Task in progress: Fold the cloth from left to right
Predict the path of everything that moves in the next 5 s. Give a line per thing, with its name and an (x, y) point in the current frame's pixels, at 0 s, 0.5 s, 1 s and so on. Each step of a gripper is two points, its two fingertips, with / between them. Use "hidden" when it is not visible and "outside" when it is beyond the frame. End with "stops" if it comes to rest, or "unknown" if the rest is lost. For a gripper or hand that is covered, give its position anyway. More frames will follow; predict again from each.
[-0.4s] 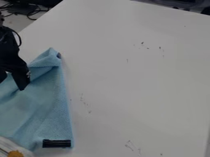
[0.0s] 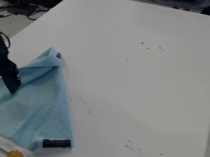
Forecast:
light blue cloth: (30, 105) (30, 105) (30, 105) (29, 105) (27, 105) (27, 105) (36, 103) (47, 98) (66, 100) (75, 104) (83, 107)
black robot gripper: (0, 87)/(12, 94) outside outside outside outside outside (9, 87)/(11, 88) (66, 96)/(68, 97) (107, 105)/(110, 107) (124, 103)/(127, 104) (129, 97)/(139, 102)

